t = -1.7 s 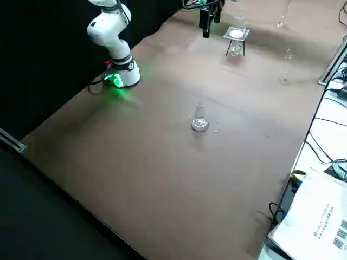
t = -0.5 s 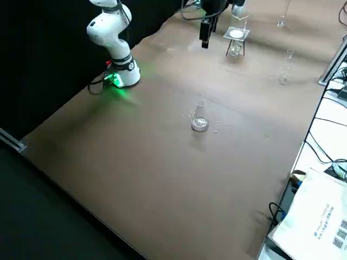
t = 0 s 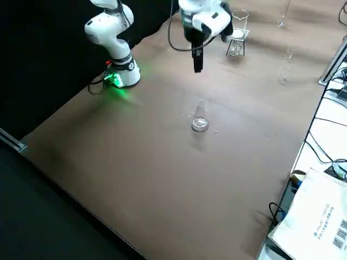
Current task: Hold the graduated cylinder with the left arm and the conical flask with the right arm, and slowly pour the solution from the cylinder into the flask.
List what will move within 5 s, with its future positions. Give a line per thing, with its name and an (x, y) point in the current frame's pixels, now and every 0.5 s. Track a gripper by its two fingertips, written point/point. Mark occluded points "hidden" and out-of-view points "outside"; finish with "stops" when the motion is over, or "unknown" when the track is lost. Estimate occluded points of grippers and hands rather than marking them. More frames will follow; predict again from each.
robot's left gripper: outside outside outside outside/(303, 3) (286, 1)/(298, 5) (282, 2)/(294, 6) (283, 3)/(294, 7) (284, 4)/(292, 7) (286, 5)/(291, 6) (286, 4)/(291, 6) outside
robot's right gripper: (197, 72)/(195, 53) (199, 84)/(189, 65) (201, 88)/(185, 73) (200, 103)/(184, 91) (202, 103)/(187, 95) (203, 106)/(189, 99) (203, 110)/(189, 103) (203, 110)/(191, 105) (205, 109)/(193, 103) stops

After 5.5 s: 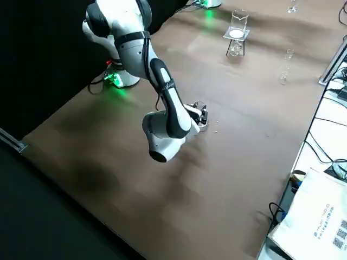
glass conical flask: (200, 118) (200, 118) (200, 118) (200, 118) (200, 118) (201, 117) (202, 116) (212, 109) (222, 102) (230, 88) (237, 72)
glass graduated cylinder: (294, 2) (288, 1) (281, 1) (275, 1) (271, 1) (267, 1) (263, 1) (262, 2) (261, 2) (261, 2) hidden
robot's left gripper: outside outside outside outside outside/(271, 2) (263, 1)/(267, 4) (261, 2)/(265, 5) stops
robot's right gripper: (205, 107)/(197, 104) (207, 107)/(199, 104) (207, 107)/(199, 104) (206, 106)/(198, 103) (206, 106)/(198, 103) (206, 106)/(199, 103) (207, 106)/(200, 104) (214, 99)/(207, 97) (229, 87)/(220, 85) (240, 70)/(231, 68) (251, 50)/(242, 48)

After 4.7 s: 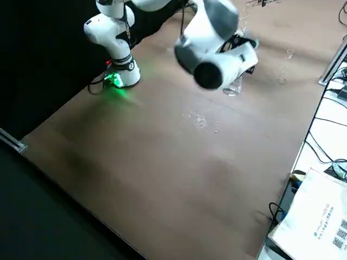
glass conical flask: (234, 81) (239, 64) (245, 49) (245, 42) (245, 36) (245, 35) (244, 34) (242, 29) (240, 23) (237, 17) (234, 10)
robot's left gripper: (261, 3)/(264, 5) (261, 3)/(265, 5) (260, 3)/(264, 5) (260, 3)/(264, 5) (261, 2)/(265, 4) (261, 2)/(265, 4) (262, 1)/(265, 3) (261, 1)/(265, 3) (258, 2)/(262, 4) outside/(262, 2) outside
robot's right gripper: (244, 63)/(235, 61) (253, 44)/(244, 42) (257, 33)/(249, 30) (255, 23)/(247, 19) (262, 22)/(255, 18) (262, 24)/(254, 20) (261, 24)/(254, 20) (257, 13)/(249, 10) (256, 12)/(249, 8) (252, 10)/(245, 7) (249, 5)/(242, 2)

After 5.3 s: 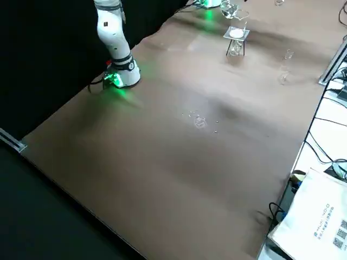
glass conical flask: (232, 7) (230, 9) (229, 10) (229, 11) (230, 11) (230, 11) (232, 10) (236, 8) (240, 6) (240, 20) (235, 50)
glass graduated cylinder: (280, 1) (280, 4) (280, 7) (280, 10) (279, 13) stops
robot's left gripper: outside outside (281, 1)/(286, 3) (280, 5)/(284, 7) (279, 7)/(283, 9) (279, 6)/(286, 9) (279, 3)/(291, 8) outside/(296, 3) outside outside outside
robot's right gripper: (246, 1)/outside (241, 7)/(235, 5) (238, 11)/(233, 10) (241, 13)/(235, 12) (239, 14)/(234, 14) (240, 14)/(235, 14) (241, 14)/(236, 14) (249, 11)/(244, 10) (252, 2)/(247, 0) (263, 5)/(257, 2) (268, 31)/(261, 26)

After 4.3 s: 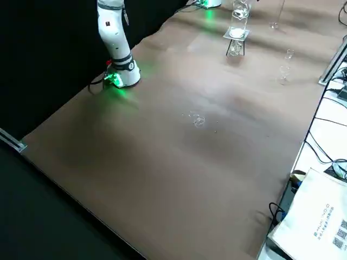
glass conical flask: (242, 5) (238, 36) (233, 66) (223, 93) (212, 112) (209, 113) (205, 114) (203, 115) stops
robot's right gripper: outside (268, 14)/(262, 11) (259, 49)/(251, 45) (232, 87)/(224, 83) (219, 99)/(212, 96) (214, 99)/(207, 96) (211, 102)/(205, 99) (213, 103)/(205, 98) (211, 105)/(199, 99) (208, 108)/(196, 100) (221, 93)/(209, 83)

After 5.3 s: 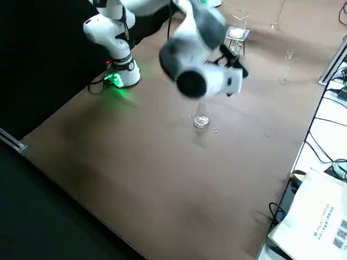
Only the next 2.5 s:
robot's right gripper: (229, 84)/(218, 72) (231, 53)/(226, 37) (228, 37)/(228, 22) (227, 33)/(230, 19) (219, 39)/(229, 26) (212, 40)/(221, 24)

